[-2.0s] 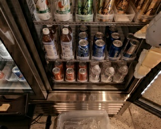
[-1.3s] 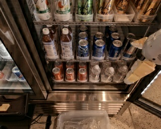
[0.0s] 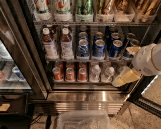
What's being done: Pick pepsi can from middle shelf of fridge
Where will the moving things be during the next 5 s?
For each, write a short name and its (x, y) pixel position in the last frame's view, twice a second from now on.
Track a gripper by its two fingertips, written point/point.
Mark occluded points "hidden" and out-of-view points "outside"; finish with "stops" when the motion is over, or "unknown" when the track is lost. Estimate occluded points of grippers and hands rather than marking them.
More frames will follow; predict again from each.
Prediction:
robot gripper: (113, 85)/(127, 49) (111, 82)/(131, 52) (109, 80)/(133, 54) (107, 78)/(133, 56) (105, 75)/(133, 55) (106, 72)/(135, 53) (105, 71)/(135, 52) (105, 69)/(135, 51) (104, 67)/(136, 50) (105, 63)/(133, 50) (107, 59)/(130, 50)

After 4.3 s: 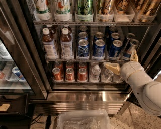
robot gripper: (104, 64)/(135, 50) (106, 60)/(131, 50) (109, 58)/(128, 50) (110, 56)/(127, 50) (110, 55)/(126, 50) (108, 54)/(125, 48) (107, 52)/(124, 47) (108, 51)/(124, 46) (107, 50)/(124, 46) stops

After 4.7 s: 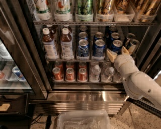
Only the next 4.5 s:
blue pepsi can: (115, 49) (115, 49) (115, 47) (115, 44) (114, 42) (118, 47) (121, 55) (119, 58) (111, 65) (106, 70)
blue pepsi can: (113, 42) (113, 42) (113, 42) (113, 42) hidden (114, 44) (114, 48) stops
blue pepsi can: (111, 35) (111, 35) (111, 35) (111, 35) (111, 35) (112, 37) (113, 41) stops
robot gripper: (107, 49)/(123, 46) (107, 49)/(123, 46) (107, 47)/(123, 44) (107, 45)/(123, 41) (106, 42)/(123, 38) (109, 48)/(126, 43) (112, 57)/(130, 51) (110, 61)/(127, 52) (103, 70)/(117, 57) (98, 75)/(111, 61)

